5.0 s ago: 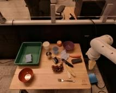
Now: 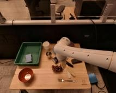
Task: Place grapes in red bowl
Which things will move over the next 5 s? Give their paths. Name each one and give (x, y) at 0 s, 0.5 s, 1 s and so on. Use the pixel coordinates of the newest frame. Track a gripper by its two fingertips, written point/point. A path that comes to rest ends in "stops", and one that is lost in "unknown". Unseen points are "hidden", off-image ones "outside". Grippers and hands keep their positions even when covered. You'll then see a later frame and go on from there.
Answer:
robot's right gripper: (63, 68)/(57, 57) (60, 69)/(54, 58) (57, 69)/(53, 61) (57, 69)/(53, 61) (57, 70)/(52, 60) (57, 71)/(51, 60) (57, 71)/(51, 60) (57, 72)/(51, 61) (57, 72)/(51, 62) (57, 73)/(51, 62) (57, 73)/(51, 63)

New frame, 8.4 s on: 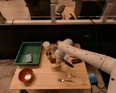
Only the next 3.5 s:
bunch of red grapes: (55, 61) (56, 57) (58, 54) (60, 50) (61, 48) (60, 48) (52, 51) (45, 55)
robot's right gripper: (54, 61)/(54, 60) (55, 58)/(55, 58) (57, 55)/(57, 54) (59, 52)/(58, 51) (60, 49)/(60, 48) (59, 49)/(59, 48) (49, 51)/(48, 50) (44, 56)/(43, 55)

